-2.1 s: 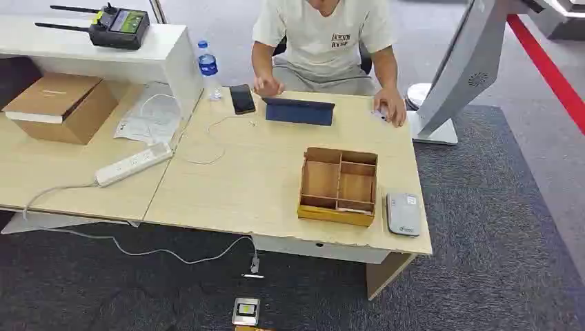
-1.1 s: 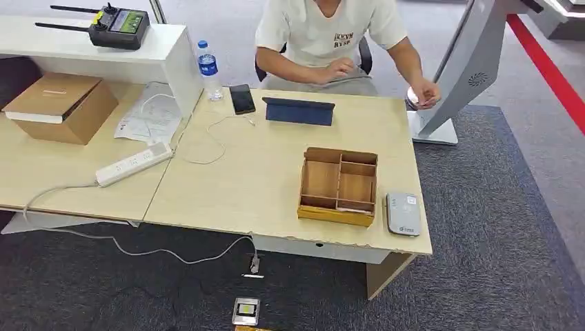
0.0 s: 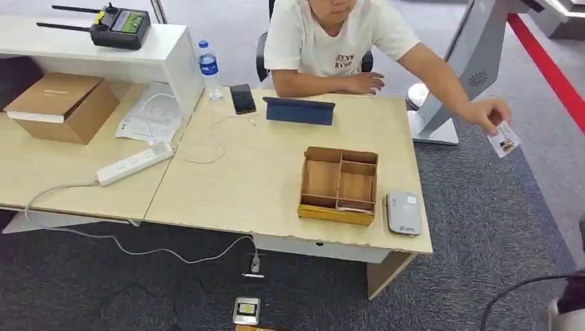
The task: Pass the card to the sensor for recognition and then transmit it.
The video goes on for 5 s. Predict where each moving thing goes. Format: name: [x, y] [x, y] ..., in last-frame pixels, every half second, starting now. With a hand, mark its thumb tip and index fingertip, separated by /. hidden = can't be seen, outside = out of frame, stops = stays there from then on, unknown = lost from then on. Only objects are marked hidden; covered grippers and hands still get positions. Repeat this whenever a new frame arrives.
white photo ID card: [504, 139] [485, 85] [442, 97] [424, 104] [417, 100] [420, 92] [430, 112] [466, 133] [450, 174] [423, 194] [411, 202]
human hand on the left: [376, 78]/[385, 84] [375, 78]/[383, 85] [374, 78]/[382, 86] [373, 79]/[381, 86] [373, 79]/[381, 87] [373, 79]/[380, 87] [370, 80]/[378, 89] [362, 83]/[368, 91] [360, 84]/[367, 91] stops
human hand on the right: [494, 133]/[505, 124] [479, 80]/[484, 70] [430, 90]/[438, 86] [412, 92]/[420, 94] [406, 88]/[415, 88] [396, 84]/[407, 80] [368, 113]/[373, 118] [366, 131]/[370, 136] stops
five-fingered robot hand: outside [512, 121]/[549, 54] [445, 112]/[466, 46] [424, 107]/[434, 62] [416, 100]/[413, 83] [414, 100]/[408, 91] [430, 122]/[422, 116] [459, 146]/[453, 142] [443, 186]/[439, 180] [424, 201]/[419, 197] [418, 211]/[413, 205]

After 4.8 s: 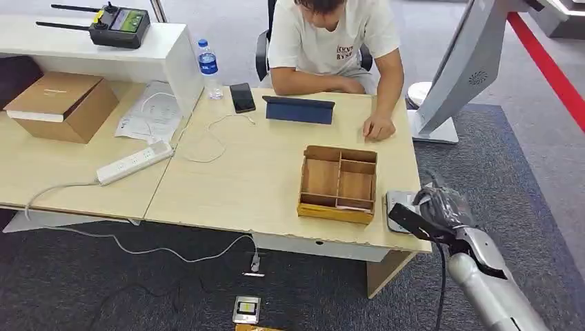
white photo ID card: [412, 200] [408, 204] [409, 209] [409, 211] [437, 149] [441, 87] hidden hidden [379, 119] [384, 121] [386, 121]
human hand on the right: [365, 133]/[370, 138] [365, 134]/[370, 138] [365, 134]/[370, 138] [365, 134]/[370, 138] [373, 125]/[376, 133] [390, 98]/[396, 104] [397, 66]/[407, 65] [389, 74]/[399, 76] [378, 106]/[387, 107] [377, 115]/[387, 116] [377, 114]/[389, 116]
five-fingered robot hand: [419, 208]/[413, 203] [416, 214]/[412, 209] [413, 221]/[408, 216] [412, 223]/[407, 219] [434, 164]/[427, 158] [435, 101]/[428, 95] [406, 73]/[400, 67] [395, 74]/[389, 69] [389, 78]/[382, 57] [381, 84]/[377, 44] [379, 100]/[381, 57]

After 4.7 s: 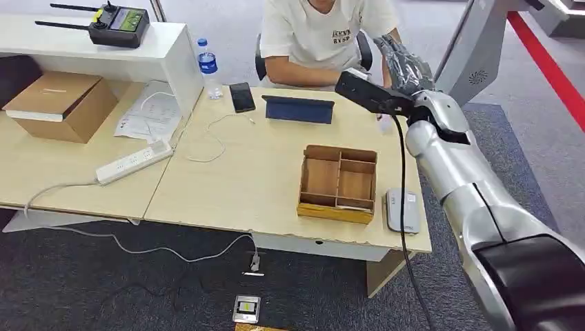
human hand on the left: [349, 75]/[360, 81] outside outside [319, 37]/[319, 48] [311, 46]/[311, 57] [306, 56]/[306, 66] [306, 62]/[305, 72] [307, 64]/[306, 75] [308, 65]/[307, 76] stops
five-fingered robot hand: [378, 86]/[375, 39] [379, 109]/[386, 68] [381, 133]/[396, 98] [379, 166]/[397, 122] [376, 193]/[387, 143] [367, 205]/[375, 156] [357, 209]/[365, 162] [352, 213]/[358, 168] [354, 214]/[359, 169] [352, 217]/[356, 172] [349, 221]/[350, 179]

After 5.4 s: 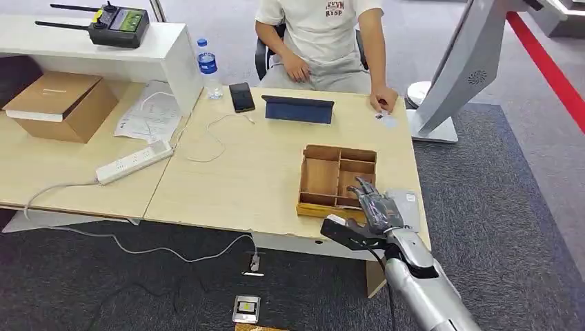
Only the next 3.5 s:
white key card: [354, 209] [358, 215] [366, 172] [373, 129] [383, 86] [388, 81] [378, 82] hidden
human hand on the left: [309, 69]/[307, 79] [309, 69]/[307, 79] [292, 76]/[290, 86] [276, 84]/[273, 93] [263, 91]/[260, 99] stops
human hand on the right: [378, 111]/[388, 113] [378, 111]/[388, 113] [376, 96]/[387, 99] [375, 81]/[385, 85] [368, 69]/[380, 72] [372, 83]/[383, 86] [367, 93]/[378, 95] [368, 94]/[379, 98]
five-fingered robot hand: [349, 221]/[348, 188] [352, 220]/[348, 211] [365, 175]/[359, 167] [379, 129]/[370, 123] [390, 81]/[380, 78] [393, 83]/[386, 80] [382, 89]/[375, 84] [374, 101]/[370, 59]

